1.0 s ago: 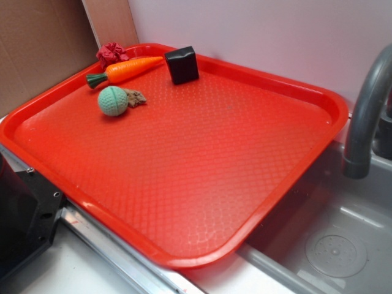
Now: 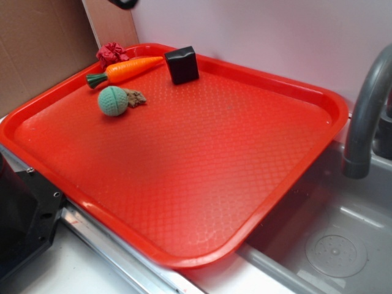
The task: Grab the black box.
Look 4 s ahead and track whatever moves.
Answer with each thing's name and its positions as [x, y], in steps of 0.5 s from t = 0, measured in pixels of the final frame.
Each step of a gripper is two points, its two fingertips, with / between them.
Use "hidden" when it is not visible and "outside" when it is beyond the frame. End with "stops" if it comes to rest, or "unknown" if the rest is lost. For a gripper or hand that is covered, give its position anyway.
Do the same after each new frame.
black box: [182, 66] [182, 66] [182, 66] [183, 64] [183, 64] [183, 65] [183, 65] [176, 66] [145, 18]
robot's right gripper: outside/[132, 6] [127, 14]/[152, 27] [156, 45]/[179, 62] [181, 52]/[201, 70] [165, 39]/[184, 57] [165, 43]/[183, 59] [186, 60]/[201, 74] [183, 70]/[194, 81] [152, 12]/[165, 18]

